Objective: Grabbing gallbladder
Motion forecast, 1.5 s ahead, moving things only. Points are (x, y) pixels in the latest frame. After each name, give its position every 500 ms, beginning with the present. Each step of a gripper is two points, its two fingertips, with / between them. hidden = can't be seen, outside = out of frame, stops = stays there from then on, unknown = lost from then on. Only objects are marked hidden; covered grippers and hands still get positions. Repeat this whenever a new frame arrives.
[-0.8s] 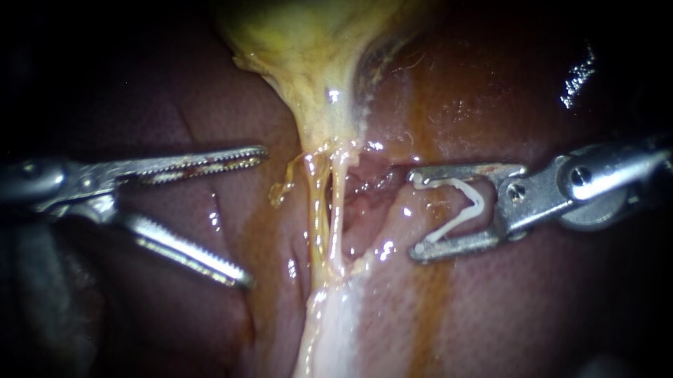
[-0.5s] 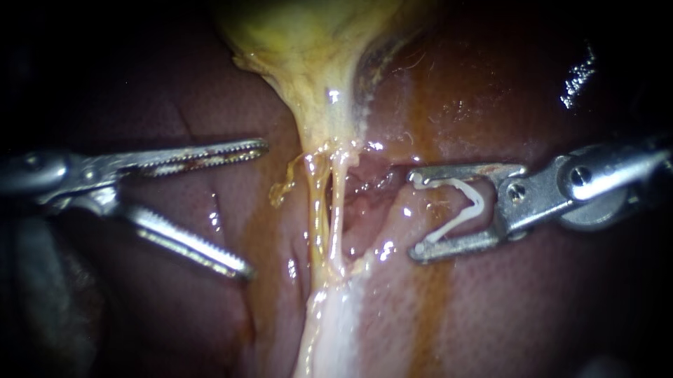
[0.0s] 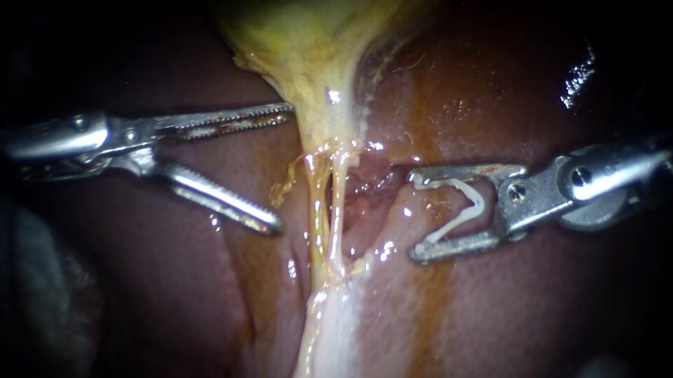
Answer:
left gripper: (293, 109)/(282, 230) (313, 146)/(308, 195) (313, 156)/(311, 171) (284, 121)/(282, 134)

